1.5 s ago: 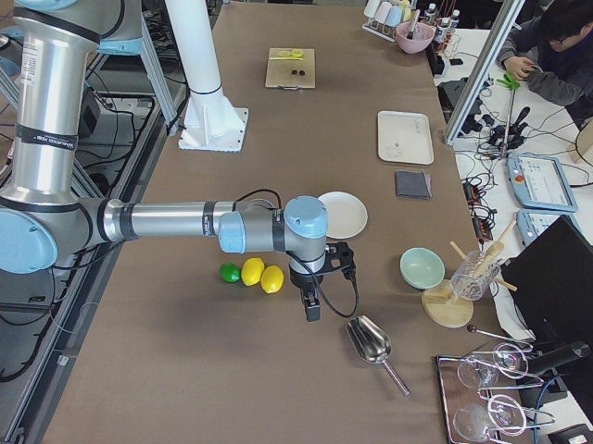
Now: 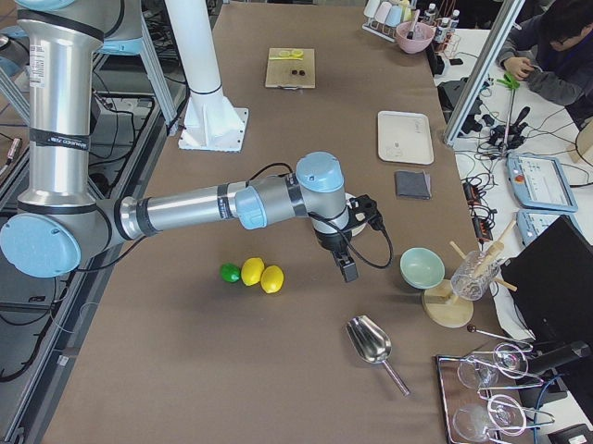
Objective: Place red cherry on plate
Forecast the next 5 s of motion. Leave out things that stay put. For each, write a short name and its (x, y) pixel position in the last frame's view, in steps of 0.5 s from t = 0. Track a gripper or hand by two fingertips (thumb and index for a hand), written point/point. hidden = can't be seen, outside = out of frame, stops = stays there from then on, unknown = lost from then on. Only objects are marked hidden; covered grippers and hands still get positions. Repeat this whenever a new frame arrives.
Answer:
round white plate: (339, 215) (339, 215) (339, 215) (339, 215) (339, 215) (340, 199) (342, 181) (343, 164) (331, 147) (320, 130) (314, 122)
robot's right gripper: (333, 255)/(347, 283) (343, 240)/(357, 267) (347, 214)/(353, 240) (342, 212)/(343, 234) (340, 225)/(339, 244) (337, 237)/(336, 241) (338, 230)/(338, 231) (337, 185)/(337, 186) (322, 147)/(321, 148) (308, 135)/(308, 137) (318, 125)/(314, 141)

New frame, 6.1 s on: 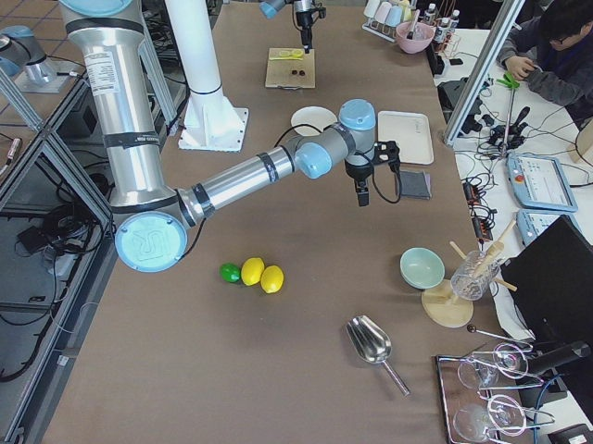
dark red cherry: (302, 72) (302, 72) (302, 72) (303, 72) (303, 71) (315, 81) (317, 94) (318, 108) (319, 122) stops
dark red cherry: (294, 72) (294, 72) (294, 72) (295, 71) (296, 70) (307, 80) (309, 93) (310, 107) (310, 121) stops
hand on the left: (535, 66)/(532, 70) (535, 66)/(532, 70) (534, 65)/(531, 70) (532, 63)/(531, 69) (531, 62)/(530, 69) (532, 61)/(530, 68) (532, 59)/(530, 65) (532, 56)/(531, 63) (533, 53)/(531, 60) stops
robot's left gripper: (313, 47)/(310, 51) (303, 59)/(300, 64) (302, 65)/(300, 67) (303, 68)/(302, 70) (304, 68)/(304, 68) (312, 73)/(312, 73) (329, 95)/(329, 95) (322, 112)/(322, 112) (319, 109)/(319, 112) (335, 69)/(337, 77) (354, 14)/(352, 24)
robot's right gripper: (358, 177)/(361, 200) (362, 195)/(367, 220) (362, 196)/(367, 222) (362, 197)/(368, 222) (362, 197)/(368, 223) (360, 203)/(366, 228) (349, 219)/(355, 244) (331, 238)/(335, 265) (325, 248)/(326, 276) (321, 256)/(325, 284) (312, 271)/(319, 301)

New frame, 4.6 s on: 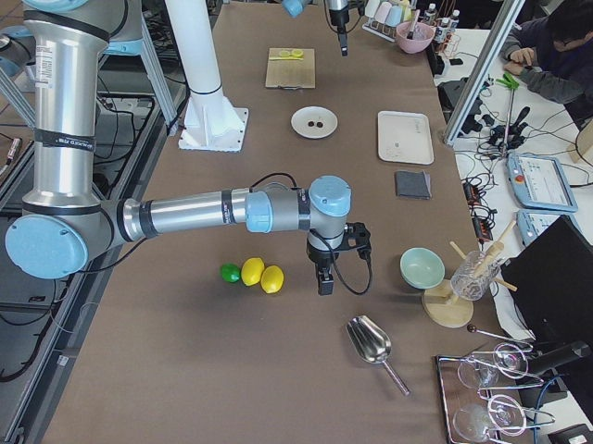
robot's left gripper: (339, 59)/(341, 67) (355, 3)/(352, 13) outside outside outside outside outside stops
robot's right gripper: (319, 259)/(324, 288) (310, 275)/(318, 306) (302, 297)/(313, 330) stops

